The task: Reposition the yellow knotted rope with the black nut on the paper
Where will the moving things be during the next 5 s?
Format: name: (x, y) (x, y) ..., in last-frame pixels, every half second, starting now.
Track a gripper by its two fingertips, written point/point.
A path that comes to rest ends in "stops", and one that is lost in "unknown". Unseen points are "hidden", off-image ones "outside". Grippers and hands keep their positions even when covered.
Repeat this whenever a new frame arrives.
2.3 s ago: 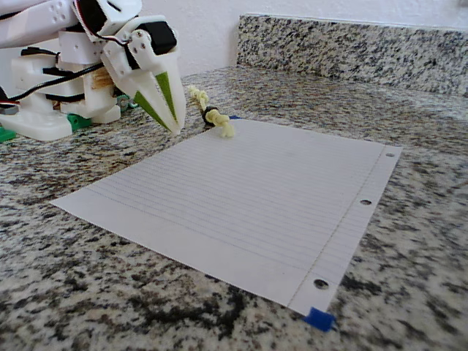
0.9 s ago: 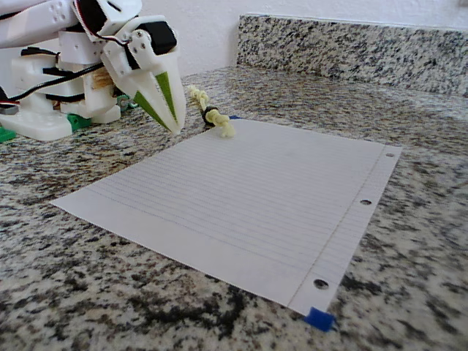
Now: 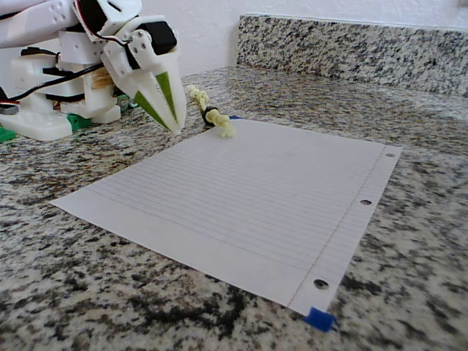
white gripper with green markings: (175, 135)/(179, 133) (181, 122)/(186, 120) (191, 113)/(202, 110) (201, 105)/(221, 102) (212, 97)/(239, 94) (215, 104)/(238, 101) (217, 111)/(236, 108) (217, 117)/(234, 113) (215, 123)/(230, 119) (214, 128)/(227, 124) (203, 98)/(219, 94)

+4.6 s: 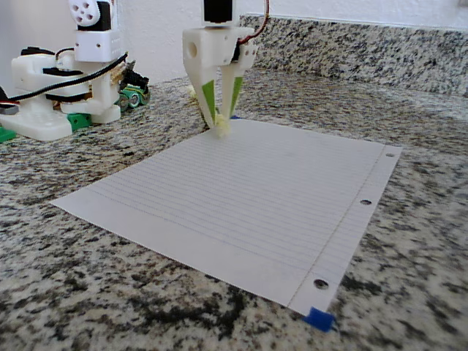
yellow knotted rope with black nut: (210, 115) (219, 107) (228, 99) (220, 101) (185, 118) (150, 135) (137, 117) (131, 88) (119, 68) (100, 59) (117, 73)
white gripper with green markings: (214, 129)/(227, 125) (201, 90)/(217, 86) (188, 51)/(208, 46) (166, 30)/(189, 25) (133, 36)/(154, 30) (99, 41)/(119, 36) outside outside outside outside outside

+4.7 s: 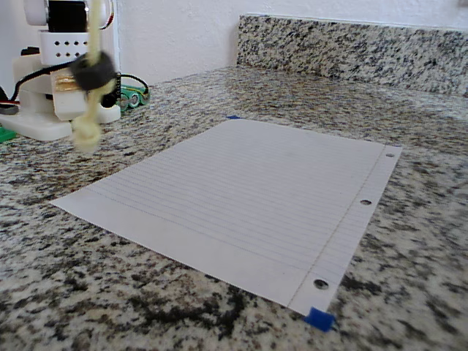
yellow knotted rope with black nut: (93, 56) (134, 85) (174, 115) (198, 135) (198, 144) (200, 155) stops
white gripper with green markings: outside outside outside (223, 69)/(237, 66) (225, 76)/(237, 74) (235, 72)/(242, 71) (190, 87)/(206, 82) (145, 102)/(170, 92) (136, 120)/(160, 114) (137, 139)/(155, 138) (137, 158)/(151, 163)

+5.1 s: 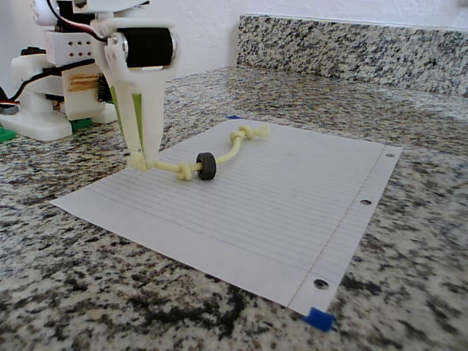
yellow knotted rope with black nut: (200, 155) (200, 156) (200, 156) (200, 156) (200, 156) (200, 134) (200, 106) (196, 113) (191, 129) (186, 145) (197, 152)
white gripper with green markings: (137, 162)/(150, 167) (140, 166)/(154, 174) (143, 170)/(159, 180) (145, 174)/(161, 184) (145, 174)/(157, 181) (146, 123)/(157, 125) (147, 58)/(158, 55) (161, 50)/(171, 45) (178, 56)/(188, 50) (195, 61)/(205, 54) (213, 83)/(220, 76)

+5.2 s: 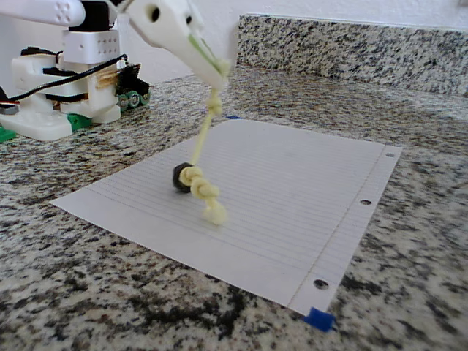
yellow knotted rope with black nut: (202, 155) (218, 150) (229, 149) (231, 151) (232, 154) (232, 155) (227, 154) (223, 153) stops
white gripper with green markings: (221, 91)/(226, 85) (233, 96)/(234, 90) (242, 102)/(243, 96) (249, 110)/(256, 102) (255, 117)/(268, 109) (253, 130)/(269, 122) (238, 152)/(251, 146) (223, 173)/(234, 170) (230, 160)/(243, 156) (241, 146)/(252, 142) (251, 127)/(258, 124)

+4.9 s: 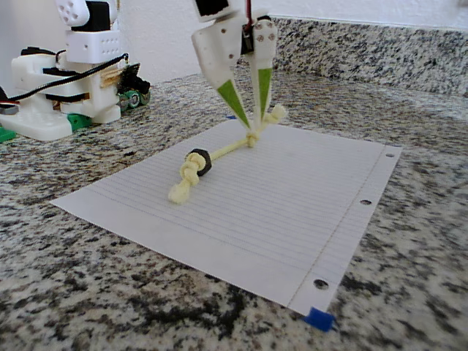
white gripper with green markings: (252, 134)/(259, 132) (250, 98)/(256, 96) (248, 63)/(254, 60) (195, 85)/(201, 83) (176, 112)/(181, 110) (170, 131)/(175, 130) (168, 137)/(173, 135) stops

